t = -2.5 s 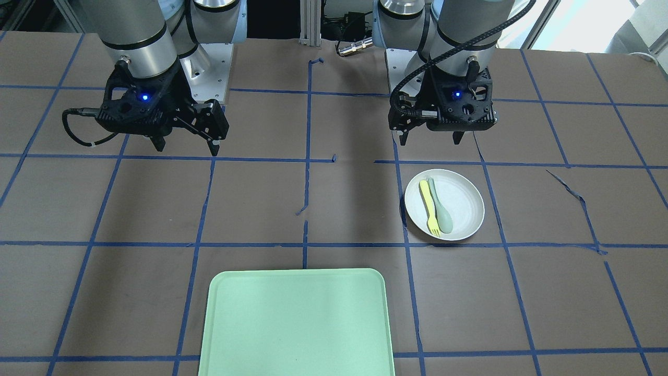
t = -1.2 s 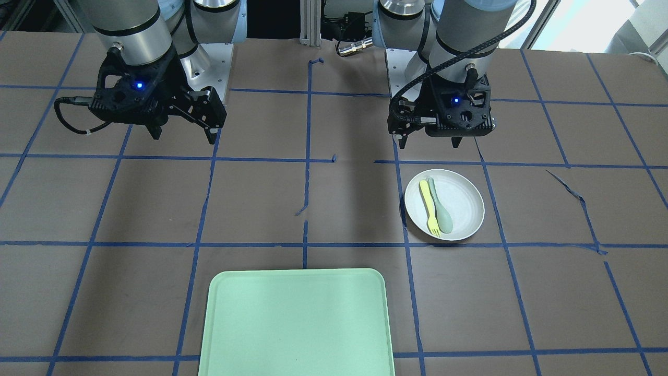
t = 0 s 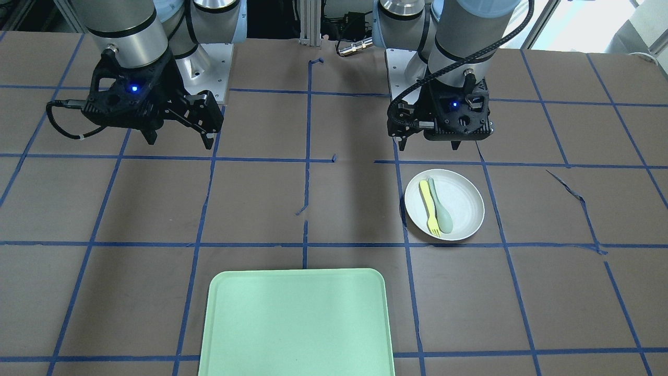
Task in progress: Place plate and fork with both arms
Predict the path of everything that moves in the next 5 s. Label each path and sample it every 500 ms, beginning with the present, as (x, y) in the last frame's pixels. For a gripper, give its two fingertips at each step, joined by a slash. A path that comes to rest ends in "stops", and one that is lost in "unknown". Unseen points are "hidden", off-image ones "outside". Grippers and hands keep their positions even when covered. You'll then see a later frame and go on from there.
white round plate: (445, 205) (445, 205) (445, 205) (445, 205) (439, 209) (404, 240) (369, 270) (336, 293) (305, 312) (296, 317) (296, 317)
yellow plastic fork: (429, 207) (429, 207) (429, 207) (429, 207) (424, 211) (389, 244) (354, 276) (322, 299) (293, 317) (285, 322) (285, 322)
pale green spoon: (440, 207) (440, 207) (440, 207) (440, 207) (435, 211) (401, 238) (366, 266) (336, 287) (307, 306) (300, 311) (300, 311)
robot's left gripper: (452, 147)/(404, 148) (485, 162)/(441, 163) (496, 198)/(460, 196) (491, 213)/(462, 212) (479, 215)/(473, 215) (466, 224)/(463, 224) (420, 260)/(419, 260) (354, 316)/(353, 315) (339, 327)/(337, 327) (375, 317)/(343, 308) (432, 239)/(386, 231)

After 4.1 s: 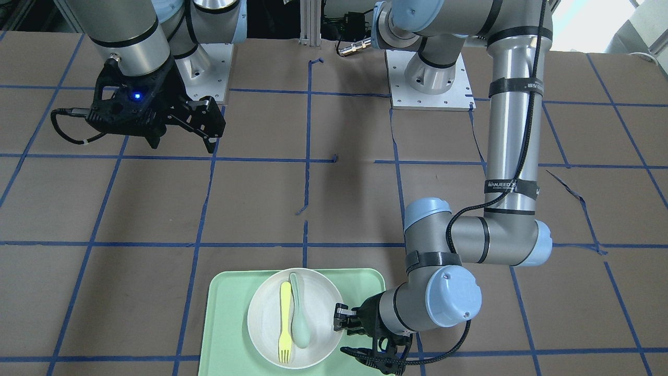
robot's left gripper: (343, 329)/(336, 327) (388, 302)/(351, 292) (442, 216)/(394, 211) (453, 166)/(403, 165) (451, 161)/(402, 161) stops
robot's right gripper: (211, 149)/(159, 144) (211, 149)/(159, 144) (211, 149)/(159, 144) (210, 150)/(159, 145) (222, 191)/(171, 188) (249, 294)/(203, 291) (272, 315)/(245, 313) (283, 312)/(272, 311) (287, 310)/(276, 310) stops

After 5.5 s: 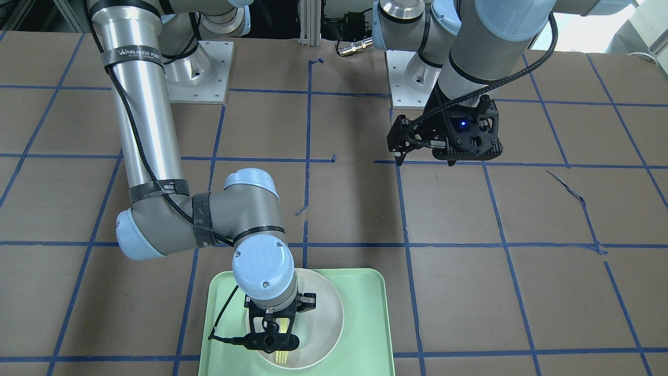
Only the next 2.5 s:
yellow plastic fork: (282, 324) (248, 328) (235, 329) stops
robot's right gripper: (288, 308)/(279, 308) (258, 310)/(249, 310) (235, 313)/(226, 313) (244, 310)/(216, 310) (235, 263)/(185, 263) (206, 180)/(149, 176)

